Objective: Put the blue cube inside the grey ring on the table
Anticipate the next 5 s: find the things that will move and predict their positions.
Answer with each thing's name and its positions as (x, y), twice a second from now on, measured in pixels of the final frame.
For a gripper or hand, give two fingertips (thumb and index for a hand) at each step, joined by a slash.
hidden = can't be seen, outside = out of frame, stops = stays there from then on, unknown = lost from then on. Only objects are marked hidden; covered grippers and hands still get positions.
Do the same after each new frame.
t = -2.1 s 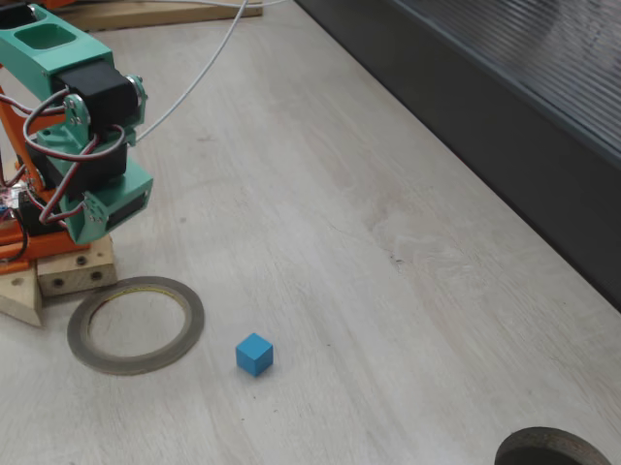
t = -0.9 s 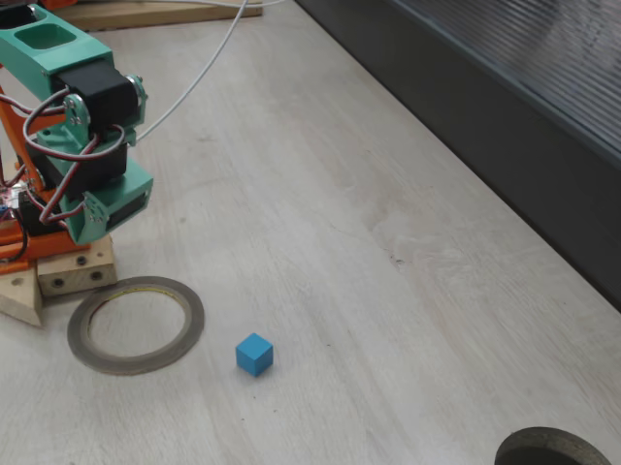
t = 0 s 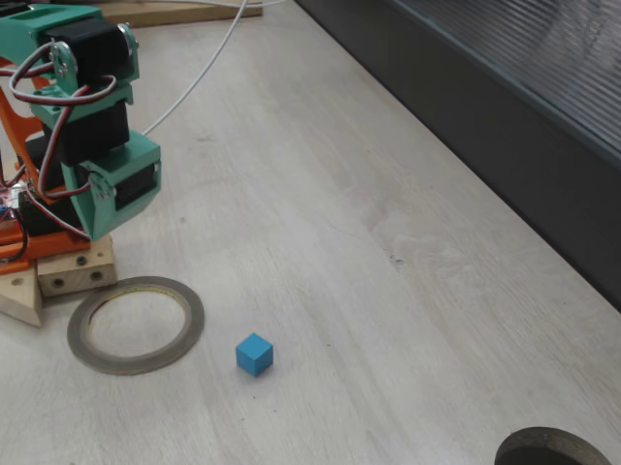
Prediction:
hand on the left: outside outside outside (113, 1)/(127, 9) (126, 2)/(138, 15) (131, 2)/(141, 13) (135, 2)/(147, 12) (138, 2)/(152, 10) (133, 4)/(151, 14) (120, 5)/(133, 23) (112, 5)/(120, 25)
hand on the right: outside outside outside outside outside outside outside outside (159, 6)/(171, 21) (152, 8)/(156, 27) (144, 7)/(144, 26)
gripper: (113, 245)/(113, 246) (118, 244)/(118, 244) (161, 274)/(160, 274) (210, 313)/(210, 313) (244, 350)/(244, 350) (240, 357)/(240, 357) (242, 356)/(242, 356) (255, 365)/(255, 365) (258, 367)/(258, 367) (257, 368)/(257, 368) (253, 373)/(253, 373)

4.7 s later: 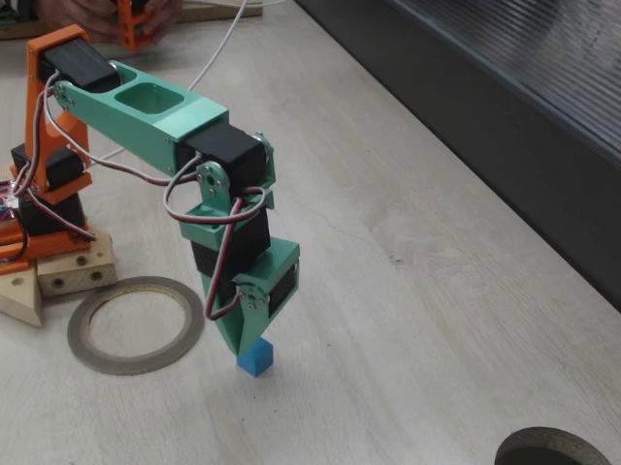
blue cube: (254, 355) (254, 355) (254, 355) (254, 355) (254, 355) (251, 353) (250, 353) (250, 353) (246, 351) (243, 350) (233, 343)
hand on the left: (114, 6)/(121, 27) (111, 5)/(119, 23) (108, 5)/(116, 19) (104, 4)/(112, 19) (103, 4)/(112, 19) (103, 7)/(113, 26) (103, 9)/(114, 30) (103, 13)/(114, 34) (102, 16)/(112, 39) (111, 20)/(125, 41) (117, 21)/(132, 42)
hand on the right: (147, 9)/(146, 31) (141, 5)/(143, 23) (135, 3)/(140, 17) (132, 4)/(137, 18) (133, 4)/(138, 20) (134, 8)/(139, 24) (135, 14)/(140, 31) (136, 21)/(140, 37) (134, 22)/(138, 39) (131, 17)/(136, 34) (131, 14)/(133, 32)
gripper: (258, 367)/(258, 367) (253, 373)/(253, 373) (253, 374)/(245, 382) (231, 359)/(212, 378) (231, 358)/(211, 377) (221, 348)/(183, 386) (214, 345)/(166, 390) (214, 345)/(166, 390) (210, 351)/(163, 395) (208, 350)/(161, 395) (208, 351)/(184, 374)

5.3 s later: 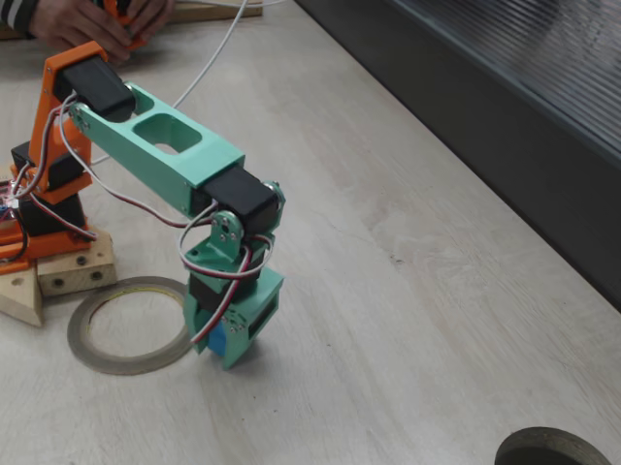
blue cube: (223, 337) (223, 337) (228, 315) (229, 300) (214, 291) (178, 274) (156, 264) hidden hidden hidden hidden
hand on the left: (115, 21)/(130, 43) (116, 13)/(130, 34) (106, 3)/(119, 16) (92, 2)/(106, 15) outside outside outside outside outside outside outside
hand on the right: (130, 14)/(132, 32) (130, 6)/(133, 21) (132, 2)/(141, 10) outside outside outside outside outside (70, 14)/(82, 28) (70, 17)/(82, 33) (70, 21)/(82, 38)
gripper: (209, 351)/(188, 371) (210, 350)/(189, 370) (219, 337)/(198, 357) (223, 326)/(201, 347) (222, 326)/(200, 346) (170, 295)/(147, 313) (131, 281)/(106, 296) (113, 288)/(84, 301) (126, 310)/(98, 325) (118, 306)/(91, 320) (126, 320)/(99, 334)

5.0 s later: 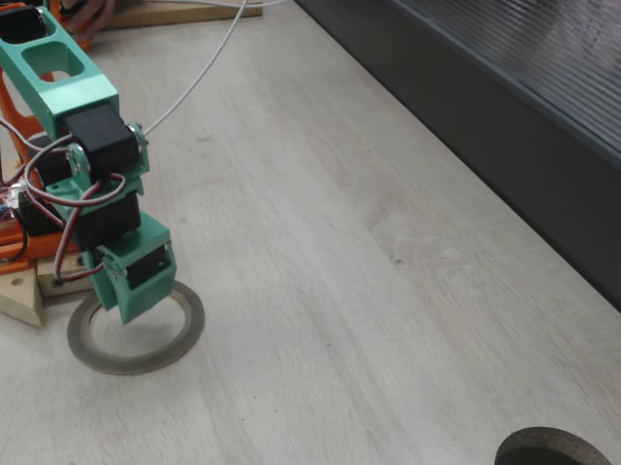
hand on the right: (70, 21)/(82, 38) (72, 22)/(83, 38) (72, 22)/(83, 38) (74, 27)/(81, 43) (73, 25)/(81, 40) (75, 24)/(80, 41) (75, 20)/(79, 37) (76, 15)/(85, 29) (79, 11)/(97, 20) (91, 13)/(104, 27) (94, 13)/(103, 27)
gripper: (126, 320)/(99, 334) (121, 319)/(94, 333) (121, 319)/(94, 333) (121, 318)/(94, 332) (121, 318)/(94, 332) (120, 318)/(88, 335) (120, 317)/(55, 351) (120, 317)/(55, 351) (121, 300)/(52, 334) (120, 294)/(51, 329) (120, 295)/(51, 329)

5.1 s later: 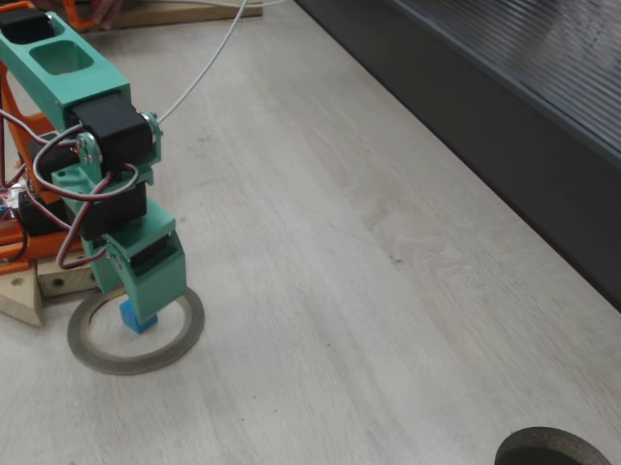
hand on the right: (94, 13)/(103, 26) (80, 8)/(93, 18) (68, 5)/(82, 13) (66, 3)/(82, 8) outside (58, 4)/(74, 11) (58, 5)/(71, 13) outside outside outside outside
gripper: (120, 295)/(51, 329) (121, 296)/(73, 320) (121, 296)/(104, 304) (97, 255)/(80, 262) (98, 251)/(80, 259) (90, 244)/(72, 251) stops

